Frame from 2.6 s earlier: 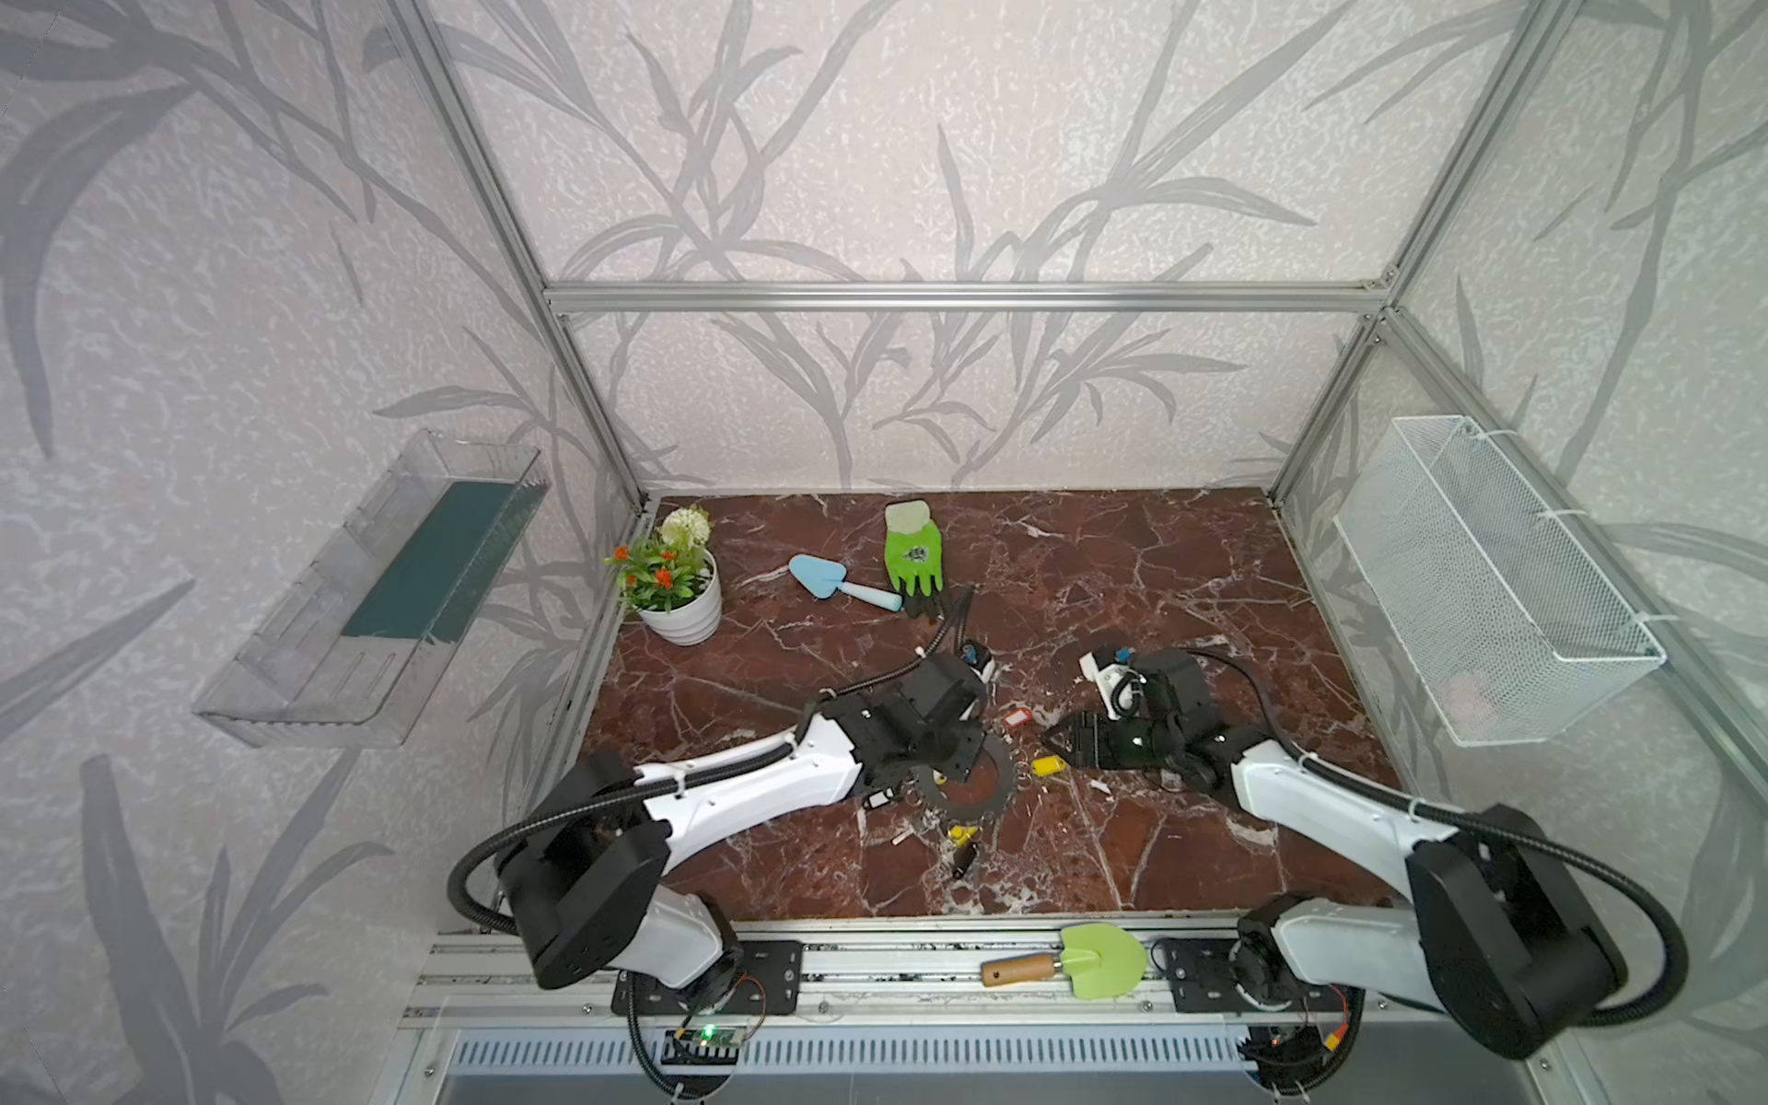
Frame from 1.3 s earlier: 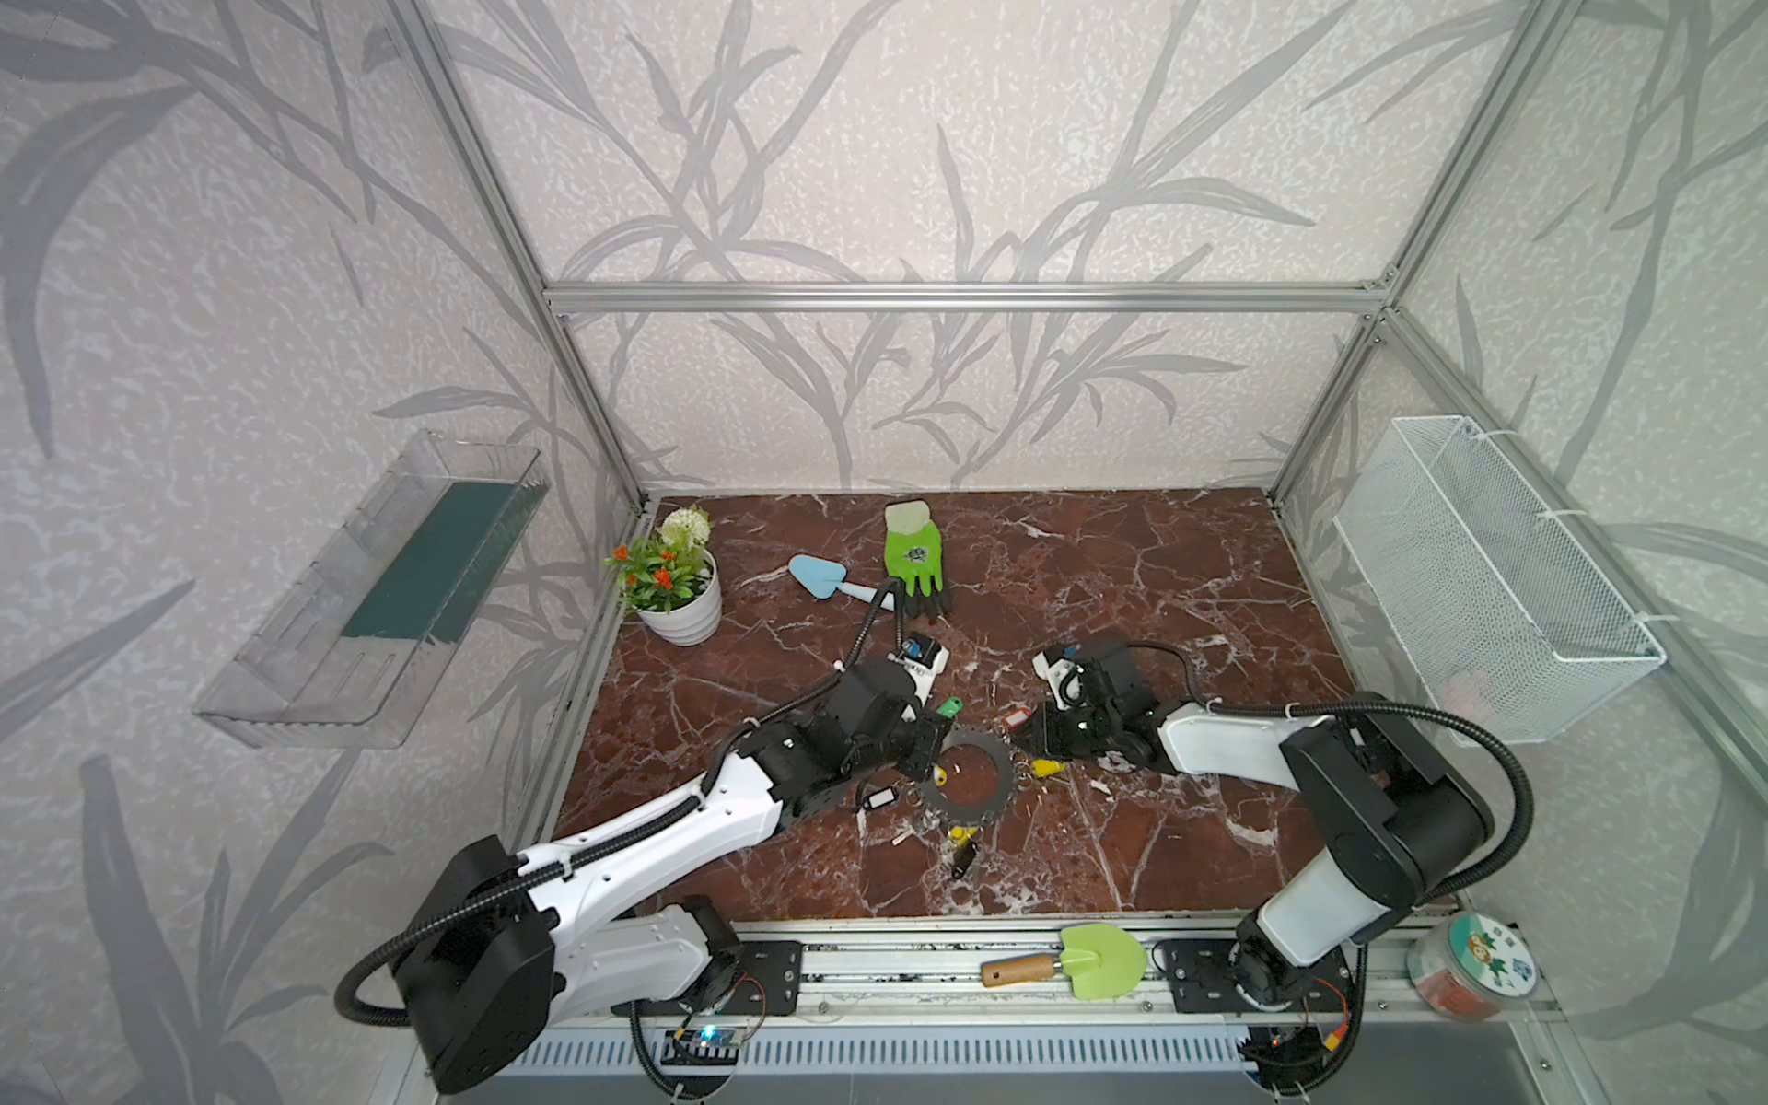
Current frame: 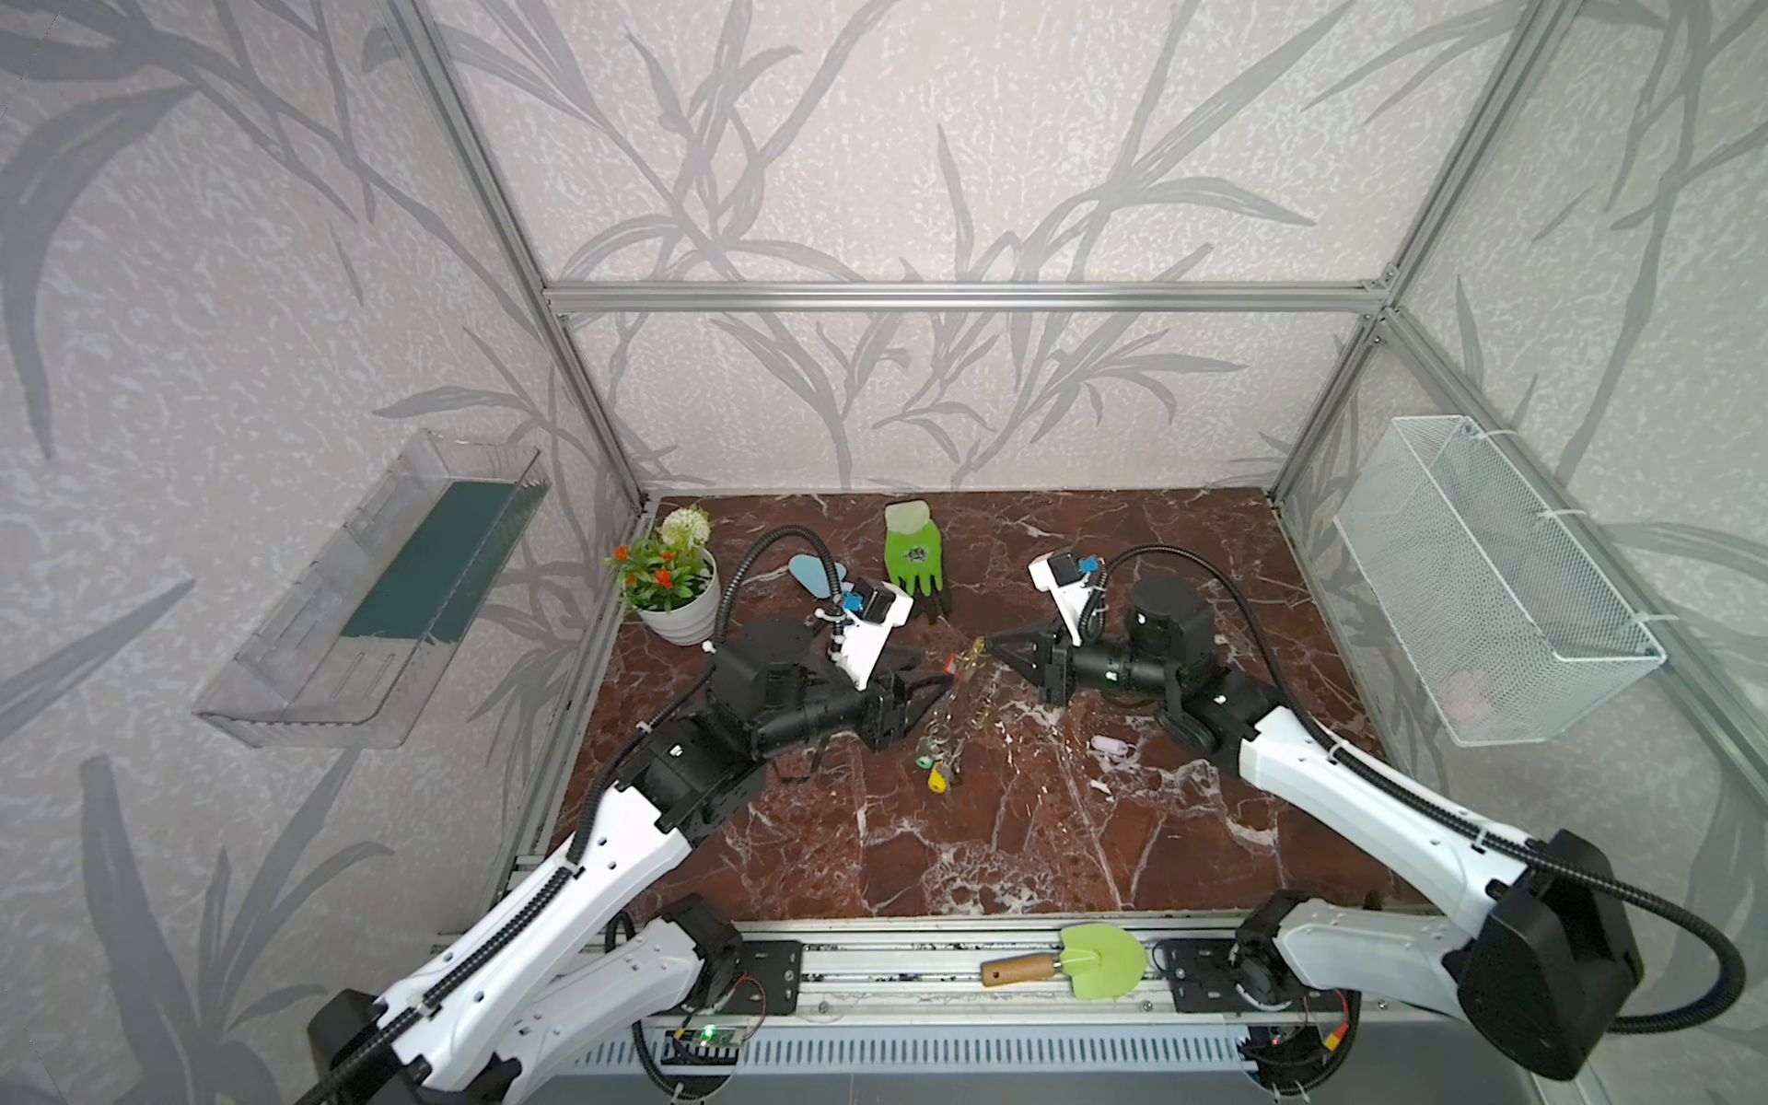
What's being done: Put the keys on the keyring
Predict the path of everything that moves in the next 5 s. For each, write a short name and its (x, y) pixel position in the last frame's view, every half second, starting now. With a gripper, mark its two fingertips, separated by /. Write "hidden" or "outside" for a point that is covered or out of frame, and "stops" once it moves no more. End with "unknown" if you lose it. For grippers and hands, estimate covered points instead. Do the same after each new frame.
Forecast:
large metal keyring: (956, 713) (981, 699) (986, 695) (986, 698) (994, 693) (992, 710) (986, 723) (978, 734) (970, 746) (977, 739) (986, 743)
yellow-tagged key: (975, 649) (961, 642) (959, 636) (962, 688) (964, 630) (954, 684) (964, 715) (985, 734) (1005, 754) (973, 717) (937, 721)
green-tagged key: (925, 762) (999, 756) (1001, 762) (981, 779) (986, 760) (1009, 764) (1001, 776) (977, 793) (953, 809) (965, 803) (1025, 798)
red-tagged key: hidden hidden hidden hidden hidden hidden hidden hidden (984, 682) (958, 719) (984, 688)
yellow-tagged key with black fob: (939, 779) (994, 758) (1002, 757) (980, 785) (1003, 757) (1009, 767) (994, 782) (968, 798) (942, 815) (960, 810) (1005, 804)
robot's left gripper: (927, 656)/(951, 679) (949, 644)/(965, 667) (971, 651)/(983, 670) (980, 658)/(983, 664) (984, 653)/(984, 653) (968, 673)/(968, 673) (967, 685)/(967, 685) stops
robot's right gripper: (983, 639)/(983, 639) (988, 641)/(988, 641) (990, 645)/(990, 645) (991, 646)/(991, 645) (994, 640)/(994, 640) (1006, 663)/(1008, 636) (981, 671)/(985, 645) (981, 681)/(981, 659) (984, 688)/(982, 662) (996, 708)/(988, 671) (979, 705)/(976, 677)

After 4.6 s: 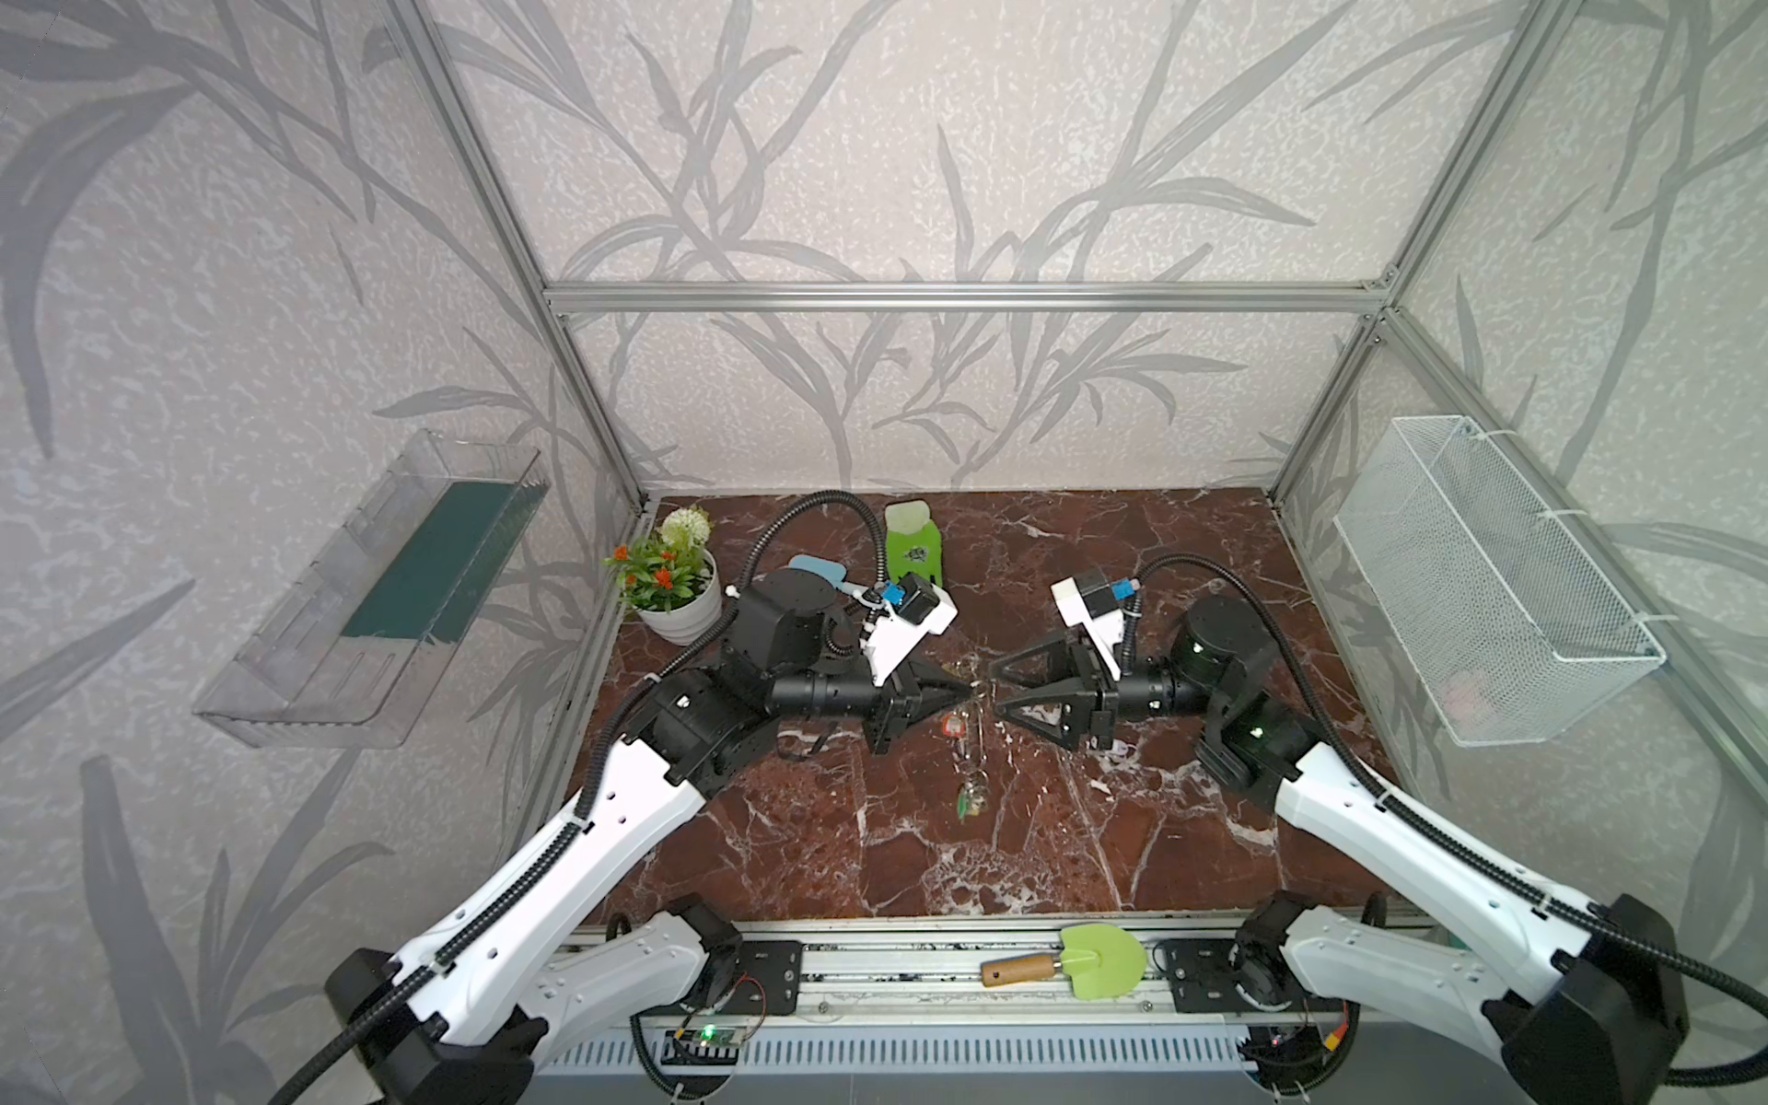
yellow-tagged key: (967, 710) (937, 718) (941, 703) (945, 688) (951, 688) (959, 710) (967, 732) (923, 696) (947, 721) (955, 714) (967, 709)
green-tagged key: (967, 801) (1023, 798) (1011, 797) (999, 796) (993, 794) (995, 791) (997, 787) (972, 801) (1005, 779) (1003, 789) (990, 800)
red-tagged key: (953, 727) (983, 693) (981, 719) (979, 744) (979, 757) (981, 752) (984, 746) (970, 757) (986, 757) stops
yellow-tagged key with black fob: (964, 809) (1004, 805) (998, 810) (993, 815) (991, 812) (997, 798) (1003, 785) (956, 798) (1008, 782) (1001, 789) (989, 798)
robot's left gripper: (970, 692)/(970, 692) (970, 692)/(970, 692) (968, 691)/(968, 691) (934, 672)/(950, 695) (951, 672)/(964, 695) (961, 674)/(970, 689) (970, 673)/(973, 678) (960, 682)/(960, 682) (959, 696)/(959, 696) stops
robot's right gripper: (993, 709)/(986, 672) (977, 701)/(975, 681) (975, 689)/(975, 689) (975, 690)/(975, 690) (978, 677)/(978, 677) (973, 670)/(973, 670) (973, 666)/(973, 666) (973, 678)/(972, 671) stops

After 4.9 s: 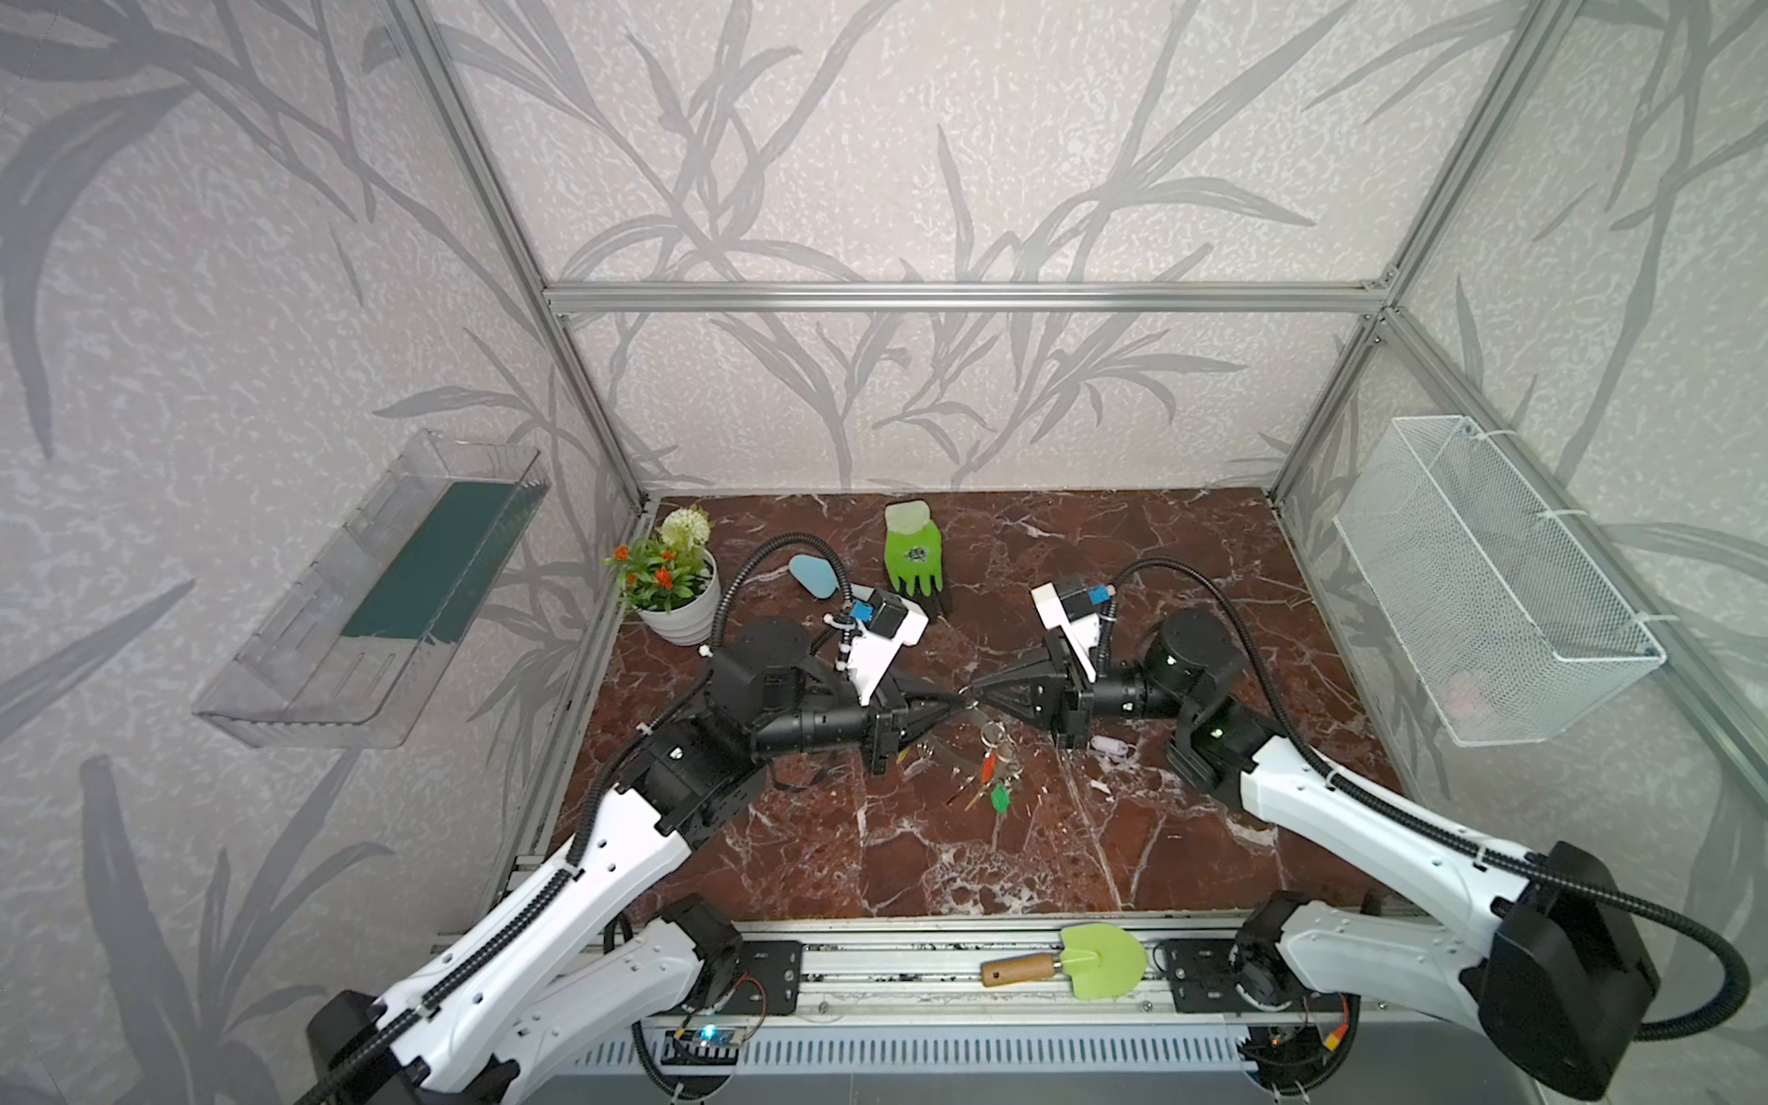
yellow-tagged key: (961, 707) (1005, 718) (1005, 729) (984, 729) (956, 701) (933, 677) (958, 723) (954, 732) (948, 722) (946, 727) (928, 740)
green-tagged key: (1000, 798) (925, 809) (953, 804) (959, 807) (967, 804) (977, 801) (997, 804) (986, 809) (971, 807) (971, 802) (959, 815)
red-tagged key: (989, 768) (939, 749) (947, 760) (950, 760) (957, 763) (965, 765) (979, 760) (971, 757) (962, 757) (960, 758) (945, 771)
yellow-tagged key with black fob: (994, 796) (956, 815) (964, 818) (970, 801) (975, 797) (982, 793) (995, 790) (988, 792) (977, 788) (977, 788) (961, 798)
robot's right gripper: (971, 688)/(970, 688) (969, 684)/(969, 684) (971, 679)/(970, 679) (971, 679)/(971, 679) (972, 677)/(972, 677) (973, 674)/(973, 674) (973, 673)/(973, 673) (974, 675)/(974, 675) (976, 680)/(974, 671) (1003, 678)/(1008, 652) (1089, 662)/(1130, 661)

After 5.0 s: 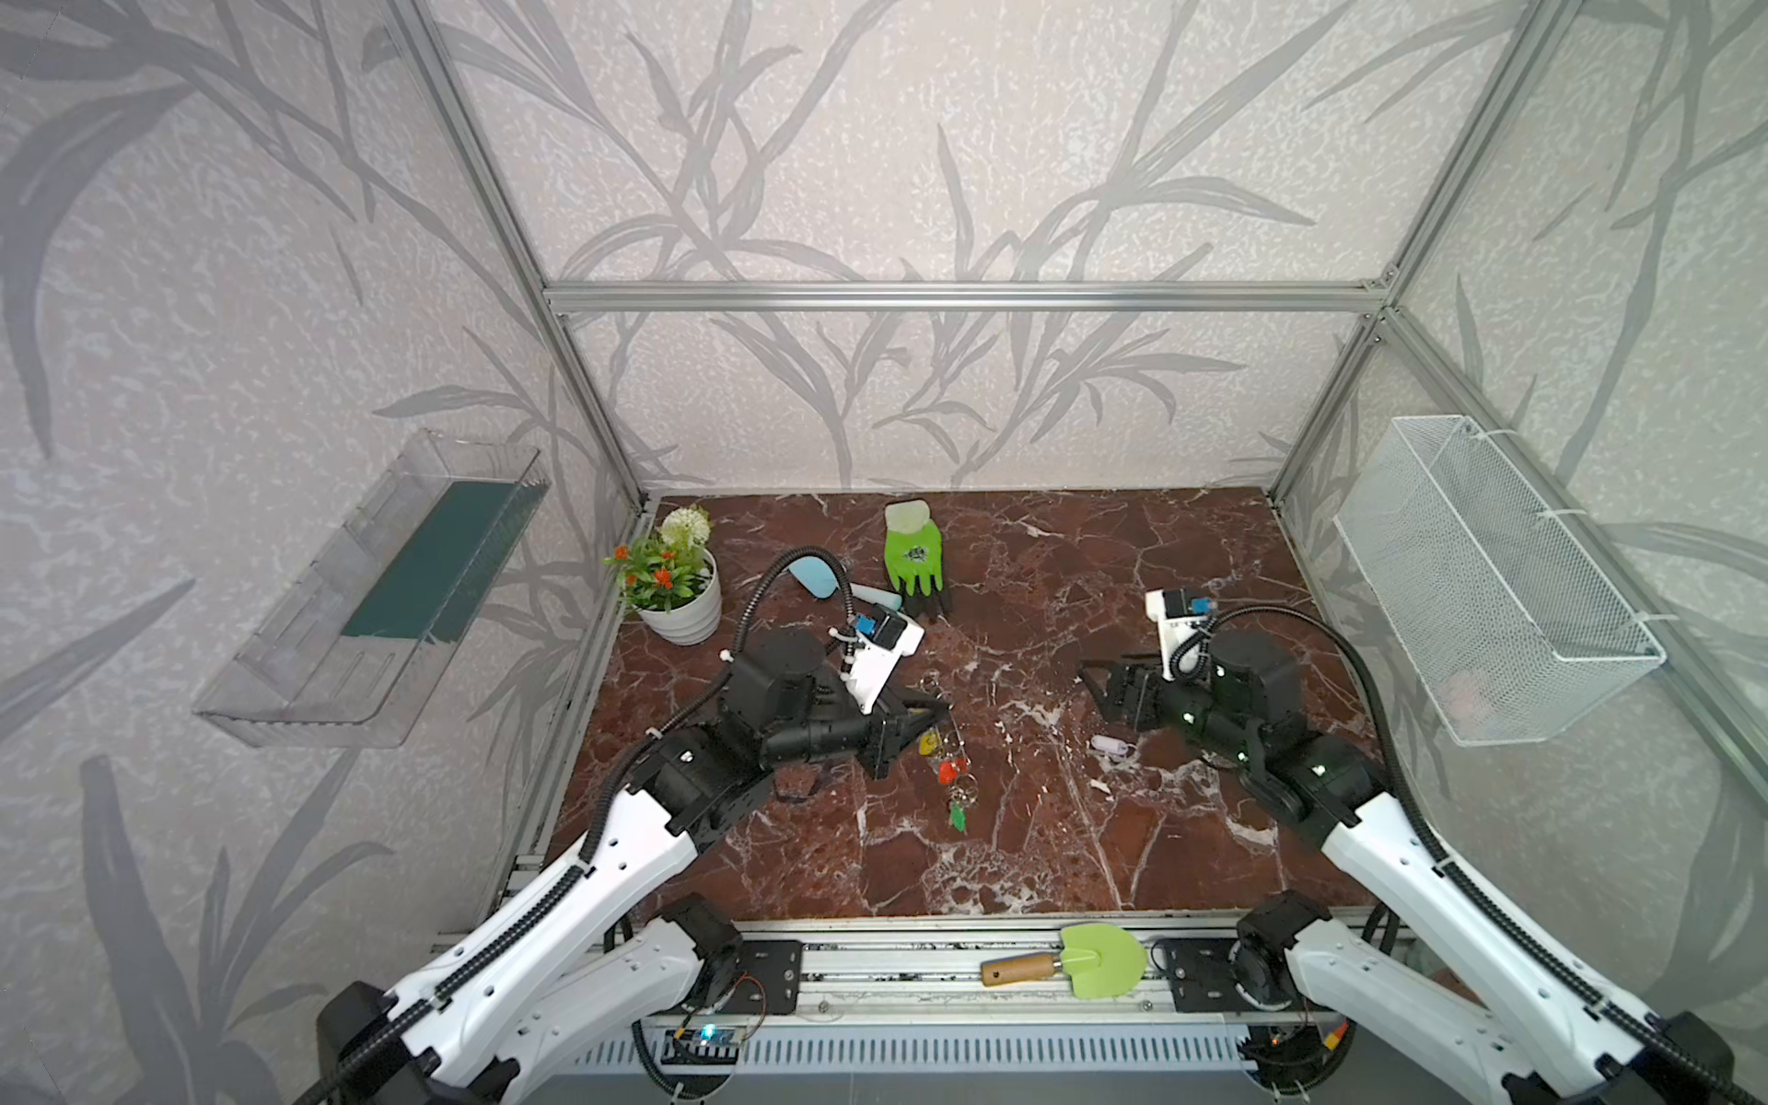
large metal keyring: (953, 749) (952, 750) (951, 751) (950, 751) (950, 751) (950, 750) (961, 749) (983, 757) (997, 762) stops
yellow-tagged key: (928, 740) (928, 740) (928, 740) (929, 740) (930, 740) (931, 740) (939, 732) (964, 744) (979, 749) stops
green-tagged key: (959, 815) (958, 817) (957, 819) (956, 820) (956, 818) (956, 818) (960, 814) (985, 818) (1001, 821) stops
red-tagged key: (945, 771) (944, 772) (943, 773) (942, 773) (942, 773) (944, 773) (951, 769) (974, 776) (990, 781) stops
lilac-tagged key: (1110, 746) (1109, 746) (1107, 746) (1105, 746) (1103, 746) (1104, 741) (1076, 707) (1046, 701) (1025, 708) (1013, 713) (1009, 715)
yellow-tagged key with black fob: (961, 798) (960, 799) (959, 800) (959, 801) (959, 801) (959, 801) (965, 799) (987, 808) stops
robot's left gripper: (948, 710)/(948, 710) (945, 711)/(945, 711) (943, 711)/(943, 711) (944, 712)/(944, 712) (944, 712)/(944, 712) (944, 712)/(944, 712) (952, 710)/(952, 710) (986, 709)/(986, 710) (991, 722)/(991, 722) stops
robot's right gripper: (1077, 660)/(1117, 655) (1116, 738)/(1159, 749) (1116, 730)/(1140, 744) (1115, 737)/(1127, 745) (1117, 743)/(1123, 747) (1116, 742)/(1116, 742) (1080, 690)/(1080, 689) (1034, 691)/(1034, 690) (1020, 696)/(1020, 696) (1006, 707)/(1006, 706) (1002, 708)/(1002, 708)

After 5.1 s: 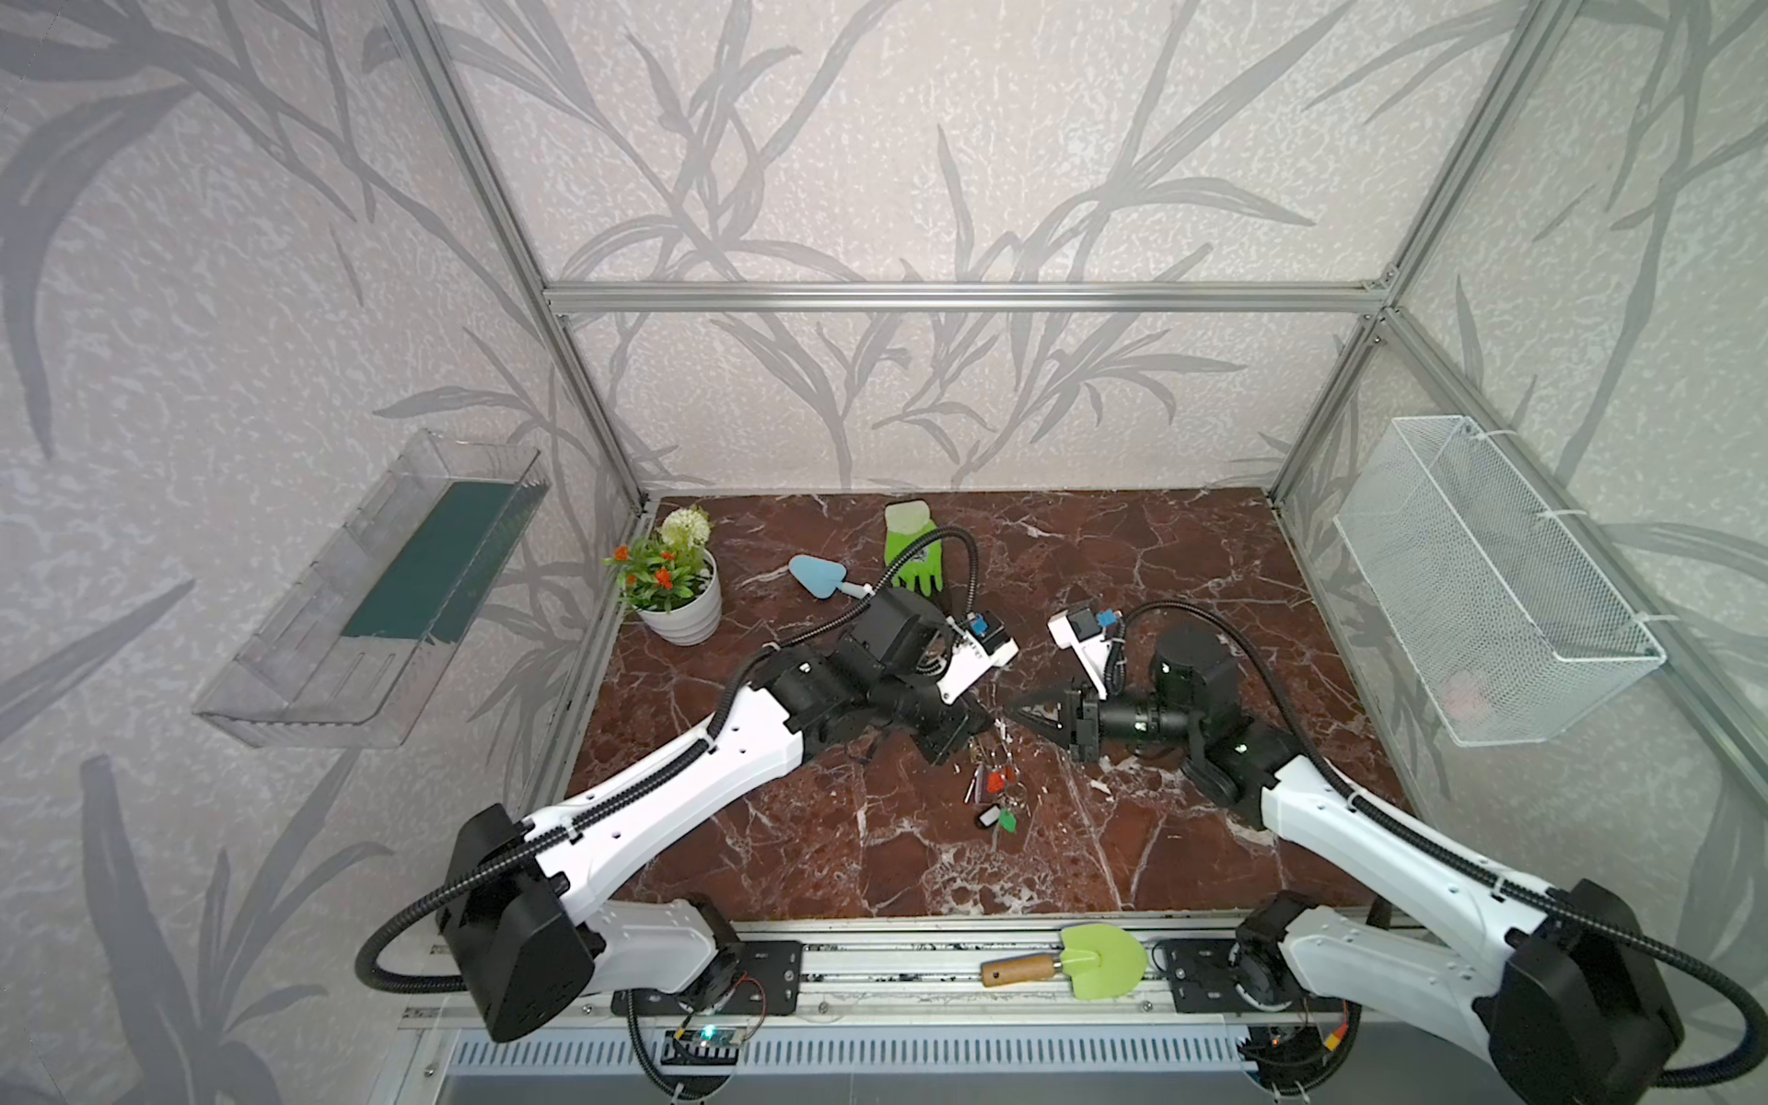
yellow-tagged key: (984, 743) (984, 743) (978, 746) (976, 739) (973, 729) (975, 680) (964, 675) (960, 677) (986, 723) (966, 690) (984, 731)
red-tagged key: (994, 782) (994, 782) (992, 785) (987, 780) (973, 770) (987, 750) (1007, 753) stops
yellow-tagged key with black fob: (989, 815) (989, 815) (986, 815) (1000, 806) (985, 799) (1009, 792) (1026, 790) (1025, 785) (1032, 787) (1002, 792) (1022, 805)
robot's left gripper: (993, 724)/(993, 724) (994, 725)/(994, 726) (987, 730)/(987, 730) (980, 724)/(980, 724) (988, 714)/(988, 714) (1004, 691)/(1004, 691) stops
robot's right gripper: (1002, 707)/(1002, 707) (1002, 704)/(1002, 704) (1002, 707)/(1002, 707) (994, 709)/(994, 708) (995, 706)/(995, 706) (1004, 689)/(1004, 687) (1013, 699)/(1014, 690) (1022, 693)/(1022, 680) stops

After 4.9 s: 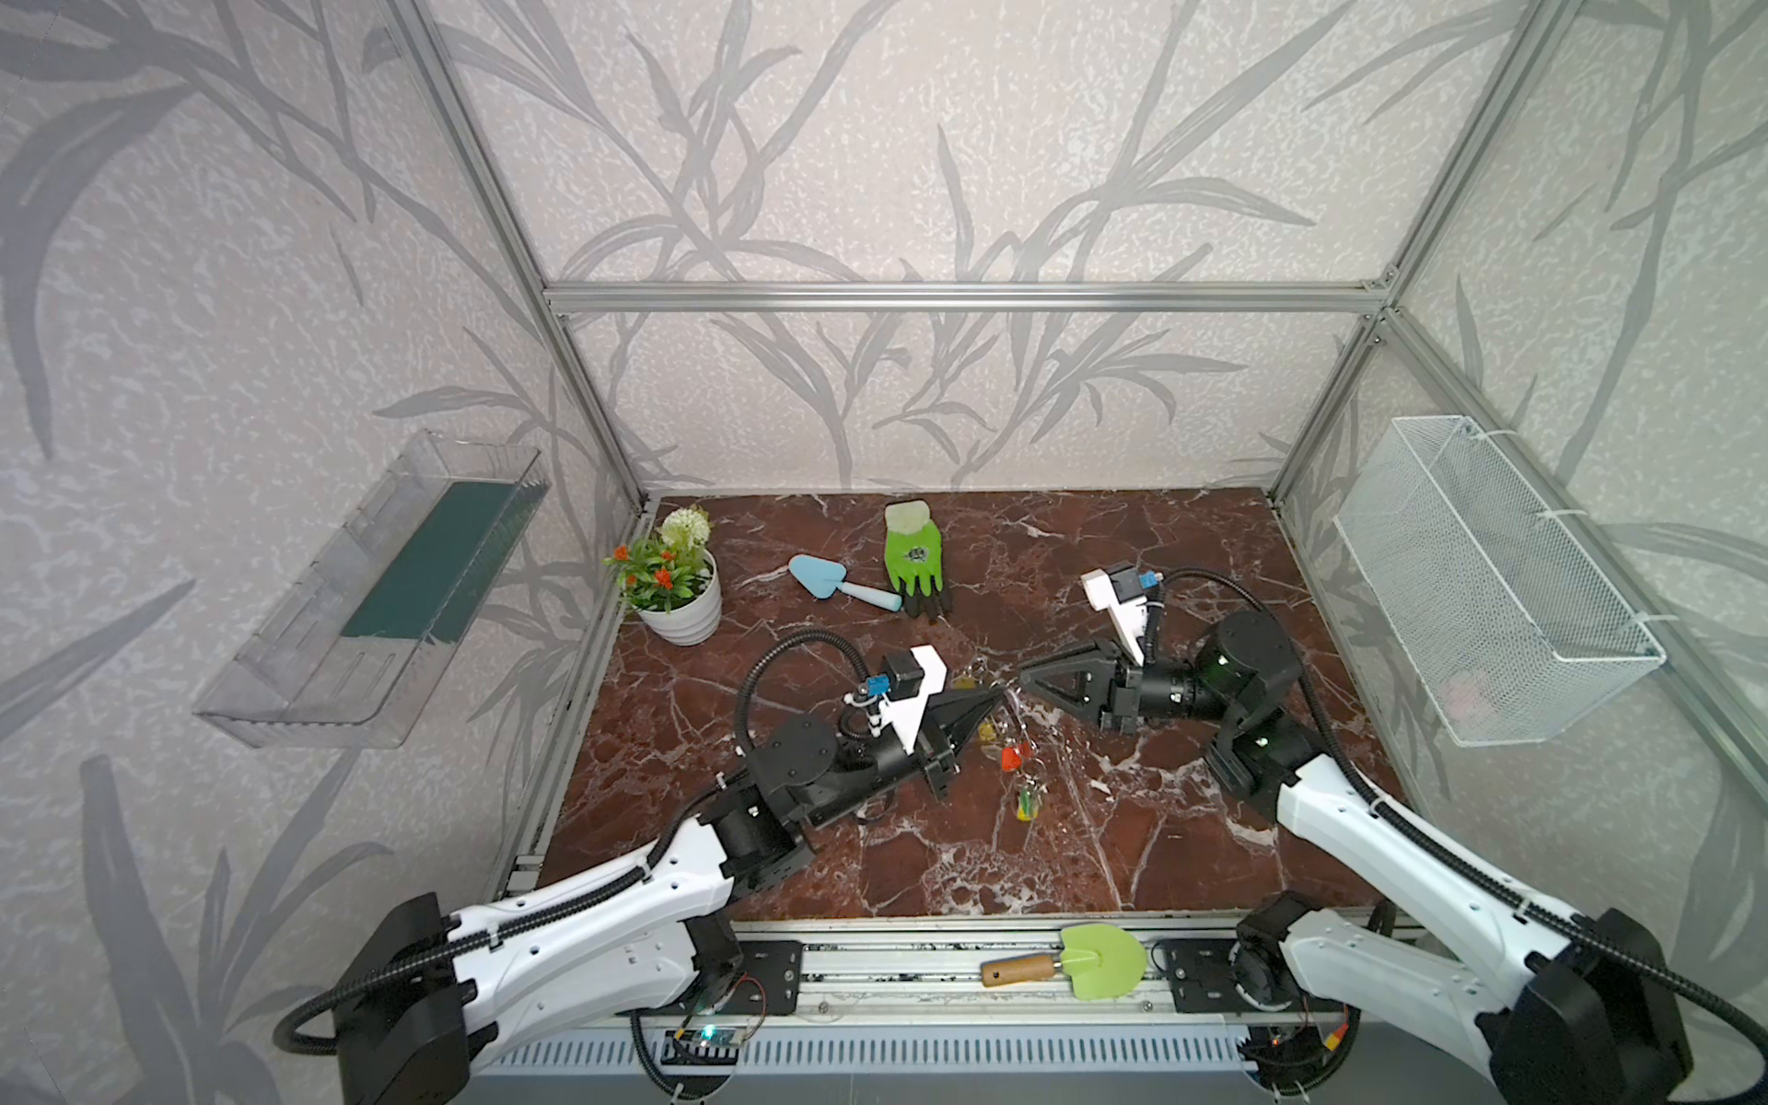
yellow-tagged key: (984, 732) (984, 727) (982, 728) (972, 709) (959, 680) (963, 669) (964, 675) (967, 682) (970, 683) (984, 740) (1008, 727)
green-tagged key: (1028, 798) (1022, 801) (1020, 803) (1015, 801) (1012, 799) (1018, 790) (1017, 798) (1020, 807) (1008, 815) (1025, 831) (981, 823)
lilac-tagged key: (1014, 699) (1017, 702) (1018, 705) (1020, 708) (1022, 710) (1022, 701) (1024, 708) (1025, 718) (1025, 725) stops
robot's right gripper: (1019, 678)/(1017, 672) (1019, 677)/(1018, 676) (1018, 679)/(1018, 679) (1006, 687)/(1006, 687) (1005, 689)/(1005, 689) (998, 712)/(998, 712) (1038, 675)/(1042, 659) (1016, 704)/(1016, 681) (1007, 696)/(1007, 695) stops

